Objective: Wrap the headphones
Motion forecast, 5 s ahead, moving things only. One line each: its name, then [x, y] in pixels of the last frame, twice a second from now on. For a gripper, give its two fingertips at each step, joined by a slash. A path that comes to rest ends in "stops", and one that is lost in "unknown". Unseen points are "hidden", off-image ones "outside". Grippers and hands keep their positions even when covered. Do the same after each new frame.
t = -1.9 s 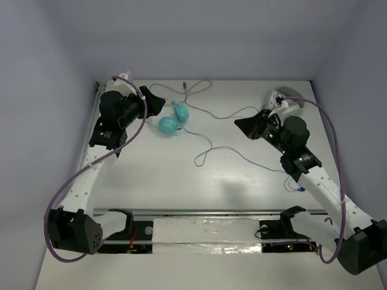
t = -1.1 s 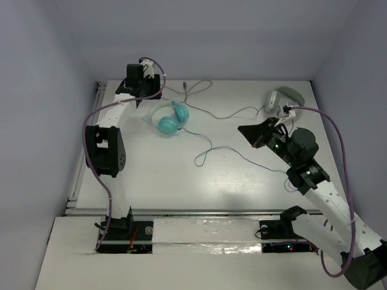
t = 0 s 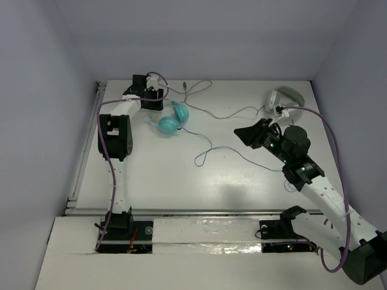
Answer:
teal cat-ear headphones with blue cable: [168, 118] [171, 115] [171, 115] [171, 115] [178, 111] [188, 97] [192, 77] [188, 62] [182, 57] [183, 60] [184, 61]
robot's left gripper: [153, 108]/[163, 109] [154, 111]/[157, 111] [150, 114]/[157, 114] [153, 115]/[156, 115] [156, 115]/[159, 115] [166, 94]/[169, 93] [171, 76]/[173, 76] [164, 58]/[167, 57] [156, 57]/[159, 56] stops
robot's right gripper: [234, 130]/[236, 130] [234, 130]/[237, 130] [234, 131]/[237, 131] [234, 131]/[234, 131] [228, 133]/[228, 133] [221, 133]/[232, 133] [216, 134]/[224, 132] [216, 134]/[221, 133] [222, 134]/[230, 131] [214, 124]/[224, 120] [208, 122]/[216, 118]

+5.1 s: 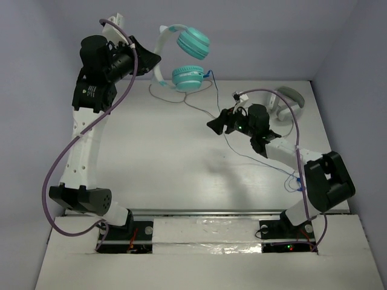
teal cat-ear headphones with blue cable: [183, 59] [182, 41] [178, 50] [173, 50] [173, 51] [176, 54] [178, 55] [178, 53] [178, 42] [171, 48] [181, 71]
robot's left gripper: [157, 57]/[160, 56] [155, 39]/[158, 39] [153, 53]/[155, 52] [148, 54]/[151, 53] [149, 55]/[151, 54] [152, 56]/[155, 55] [155, 57]/[158, 56] [155, 57]/[158, 56] [154, 46]/[156, 45] [147, 51]/[149, 50] [159, 98]/[161, 97]
robot's right gripper: [207, 124]/[215, 119] [215, 135]/[215, 135] [223, 140]/[230, 140] [219, 137]/[229, 136] [218, 136]/[218, 135] [221, 133]/[227, 131] [215, 136]/[220, 135] [216, 138]/[216, 138] [221, 150]/[221, 150] [227, 154]/[227, 154] [224, 135]/[224, 135]

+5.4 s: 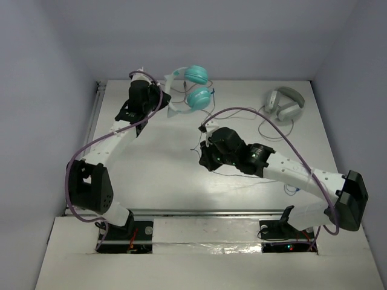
teal cat-ear headphones with blue cable: [189, 89] [203, 126] [203, 144] [204, 156] [209, 162] [211, 156] [212, 143] [212, 129] [209, 109] [207, 94] [203, 89]
robot's left gripper: [168, 98]/[170, 96] [187, 132]/[189, 131] [183, 137]/[186, 137] [184, 144]/[187, 145] [194, 148]/[196, 150] [197, 140]/[199, 142] [199, 129]/[201, 130] [196, 114]/[198, 115] [186, 96]/[189, 97] [184, 89]/[187, 89] [179, 90]/[181, 89]
robot's right gripper: [200, 161]/[200, 161] [203, 154]/[203, 154] [219, 143]/[219, 143] [226, 135]/[226, 135] [230, 127]/[230, 127] [236, 129]/[236, 129] [229, 131]/[233, 130] [220, 144]/[229, 142] [217, 153]/[225, 152] [213, 169]/[220, 168] [209, 183]/[209, 183]

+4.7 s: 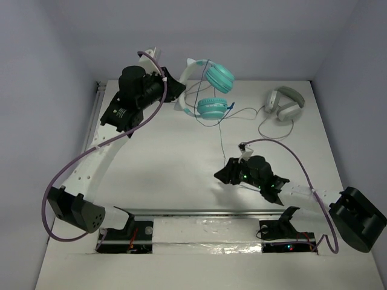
teal cat-ear headphones with blue cable: [206, 90] [199, 93] [192, 108] [210, 136] [212, 162] [214, 171] [211, 171] [207, 160] [203, 138] [197, 113] [196, 103]
robot's left gripper: [182, 86]/[185, 85] [175, 96]/[177, 95] [167, 113]/[170, 112] [186, 133]/[189, 133] [190, 154]/[193, 154] [193, 158]/[196, 160] [193, 156]/[195, 158] [189, 144]/[191, 145] [185, 124]/[187, 125] [176, 101]/[178, 102] [175, 93]/[178, 94]
robot's right gripper: [213, 175]/[218, 174] [205, 184]/[205, 184] [203, 184]/[203, 184] [208, 172]/[208, 172] [211, 164]/[211, 164] [225, 148]/[225, 148] [236, 139]/[236, 139] [234, 139]/[234, 139] [220, 139]/[222, 139] [213, 152]/[215, 151] [207, 157]/[211, 156]

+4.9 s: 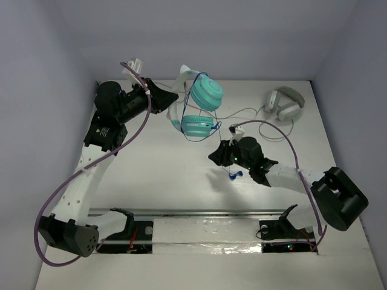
teal cat-ear headphones with blue cable: [196, 105] [196, 95] [192, 86] [174, 85] [193, 122] [212, 155] [213, 165] [217, 175] [219, 177] [218, 172] [216, 175]
robot's left gripper: [175, 94]/[178, 94] [175, 85]/[177, 86] [169, 86]/[171, 85] [150, 95]/[153, 93] [167, 124]/[170, 123] [184, 147]/[187, 147] [189, 155]/[192, 156] [194, 165]/[197, 166] [199, 161]/[201, 163] stops
robot's right gripper: [208, 156]/[212, 155] [209, 162]/[212, 162] [204, 171]/[204, 171] [193, 190]/[193, 190] [199, 183]/[199, 183] [202, 165]/[202, 165] [216, 149]/[216, 149] [223, 142]/[223, 142] [229, 140]/[229, 140] [235, 129]/[235, 129] [234, 135]/[235, 135]

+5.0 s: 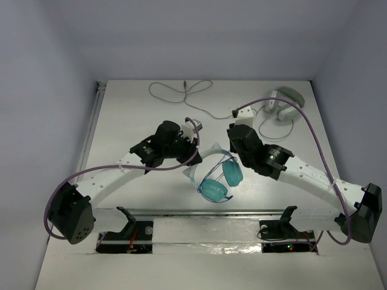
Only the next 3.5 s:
teal cat-ear headphones with blue cable: [216, 175] [209, 161] [210, 141] [207, 135] [215, 162] [221, 167] [214, 145] [215, 146]
robot's left gripper: [200, 158]/[202, 160] [194, 146]/[196, 147] [191, 131]/[194, 131] [184, 128]/[187, 128] [191, 151]/[194, 152] [196, 158]/[199, 158] [192, 144]/[195, 144] [178, 137]/[199, 135]
robot's right gripper: [234, 135]/[235, 135] [229, 140]/[241, 139] [233, 148]/[233, 148] [238, 145]/[238, 145] [251, 142]/[251, 142] [246, 143]/[246, 143] [238, 145]/[238, 145] [234, 143]/[249, 144]

